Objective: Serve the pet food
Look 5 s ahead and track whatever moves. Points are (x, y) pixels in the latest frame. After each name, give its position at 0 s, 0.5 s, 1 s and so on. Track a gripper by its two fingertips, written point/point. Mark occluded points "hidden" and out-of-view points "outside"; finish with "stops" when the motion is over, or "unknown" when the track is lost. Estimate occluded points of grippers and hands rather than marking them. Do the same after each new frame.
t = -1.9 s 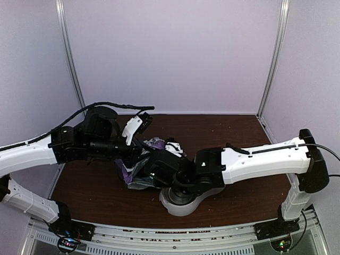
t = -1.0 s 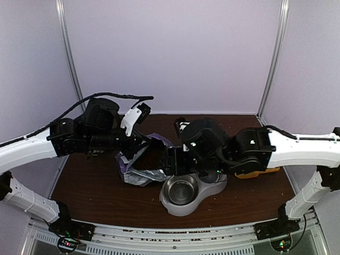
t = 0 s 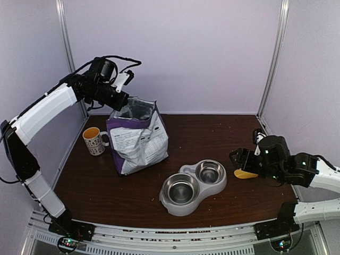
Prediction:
purple and silver pet food bag: (138, 137) (125, 125) (128, 132) (129, 139) (130, 142) stops
yellow plastic scoop: (254, 172) (254, 172) (254, 172) (254, 172) (254, 172) (254, 172) (250, 173) (246, 175) (242, 176) (241, 177) (239, 175)
left gripper: (127, 102)/(126, 104) (120, 94)/(118, 96) (125, 109)/(124, 110) (129, 124)/(128, 126) (132, 132)/(131, 133) stops
right gripper: (233, 165)/(229, 155) (233, 171)/(229, 160) (238, 170)/(236, 160) (243, 169)/(243, 161) (244, 170)/(247, 162) (244, 168)/(247, 161) (241, 171)/(243, 164) (237, 175)/(240, 167) (234, 179)/(236, 170) (229, 183)/(232, 174) (231, 186)/(235, 178)

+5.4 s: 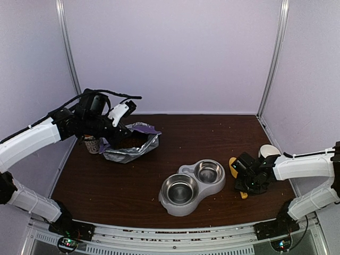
purple and silver pet food bag: (130, 142) (129, 141) (128, 136) (128, 133) stops
yellow plastic scoop: (237, 175) (240, 174) (240, 163) (227, 151) (204, 144) (190, 148) (186, 151) (184, 153) (185, 153) (187, 149) (182, 139)
left gripper: (132, 133)/(131, 135) (132, 131)/(126, 141) (128, 129)/(118, 145) (130, 120)/(126, 140) (148, 113)/(149, 138) (159, 112)/(158, 135) (155, 120)/(159, 132) (157, 123)/(158, 132) (157, 126)/(158, 132) (159, 128)/(159, 131) (154, 127)/(154, 130)
right gripper: (235, 189)/(241, 182) (235, 187)/(241, 183) (237, 178)/(241, 175) (227, 166)/(230, 163) (211, 164)/(215, 160) (204, 170)/(207, 166) (201, 173)/(204, 170) (199, 174)/(202, 170) (201, 175)/(204, 171) (203, 166)/(208, 160) (214, 144)/(216, 141)

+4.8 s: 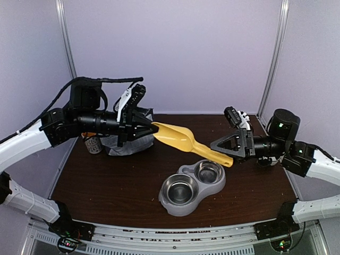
yellow plastic scoop: (186, 142) (174, 133) (174, 134) (175, 134) (177, 134) (178, 134) (179, 136) (179, 136) (187, 136) (195, 136) (200, 135)
left gripper: (158, 127)/(158, 130) (147, 127)/(147, 130) (145, 128)/(145, 130) (145, 128)/(145, 131) (147, 128)/(147, 130) (148, 127)/(148, 130) (149, 129)/(149, 132) (149, 129)/(150, 133) (138, 124)/(136, 129) (125, 118)/(119, 125) (117, 115)/(112, 122)
right gripper: (211, 147)/(212, 143) (221, 138)/(224, 136) (214, 140)/(217, 137) (208, 141)/(211, 138) (204, 142)/(208, 139) (201, 143)/(205, 140) (202, 142)/(205, 139) (202, 142)/(205, 139) (207, 141)/(209, 138) (211, 139)/(214, 136) (214, 138)/(216, 135)

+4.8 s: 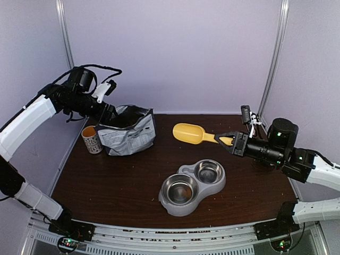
purple and silver pet food bag: (126, 132) (126, 132) (127, 134) (131, 141) (134, 144) (133, 145) (132, 145) (133, 146) (135, 150) (135, 152) (135, 153)
yellow plastic scoop: (200, 135) (199, 135) (198, 135) (183, 138) (160, 142) (150, 143) (144, 146) (148, 138) (147, 137) (141, 145) (137, 149)
left gripper: (117, 115)/(110, 123) (117, 115)/(113, 120) (118, 119)/(116, 121) (124, 133)/(123, 135) (129, 140)/(128, 142) (131, 139)/(130, 140) (133, 136)/(132, 138) (133, 132)/(132, 135) (134, 134)/(133, 136) (139, 141)/(137, 143) (143, 146)/(142, 148)
right gripper: (214, 138)/(217, 135) (214, 138)/(216, 135) (212, 138)/(215, 135) (196, 140)/(199, 137) (167, 144)/(170, 141) (151, 143)/(155, 140) (145, 145)/(148, 142) (149, 138)/(152, 135) (148, 137)/(151, 134) (145, 143)/(149, 140) (143, 147)/(147, 144)

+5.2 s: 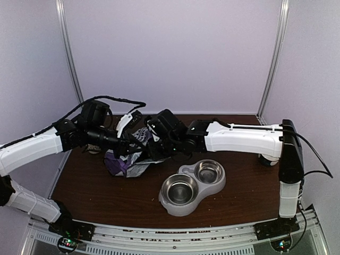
yellow plastic scoop: (137, 150) (133, 149) (132, 149) (131, 150) (132, 150) (134, 154) (136, 156) (144, 150) (153, 143) (163, 136) (161, 139)
left gripper: (145, 148)/(144, 150) (141, 143)/(140, 146) (139, 143)/(138, 145) (138, 142)/(137, 145) (139, 143)/(138, 145) (140, 144)/(139, 146) (140, 144)/(139, 146) (134, 139)/(133, 141) (129, 135)/(128, 137) (127, 134)/(126, 136) (126, 134)/(125, 136)
right gripper: (144, 148)/(147, 146) (140, 145)/(143, 142) (136, 148)/(139, 145) (134, 151)/(137, 148) (137, 150)/(140, 147) (138, 154)/(141, 151) (140, 156)/(143, 153) (152, 150)/(155, 146) (167, 141)/(169, 138) (179, 135)/(181, 133) (180, 137)/(182, 135)

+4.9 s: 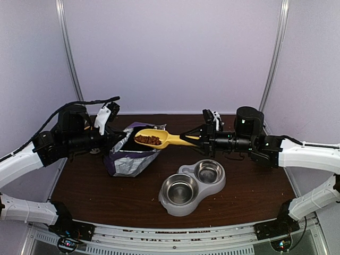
yellow plastic scoop: (161, 139) (161, 136) (173, 132) (184, 128) (203, 139) (218, 157) (223, 169) (225, 173) (227, 174) stops
right gripper: (180, 138)/(182, 135) (182, 136)/(184, 133) (193, 134)/(195, 131) (204, 132)/(206, 129) (221, 143)/(223, 140) (233, 162)/(235, 160) (235, 173)/(238, 170) (236, 176)/(239, 173) stops

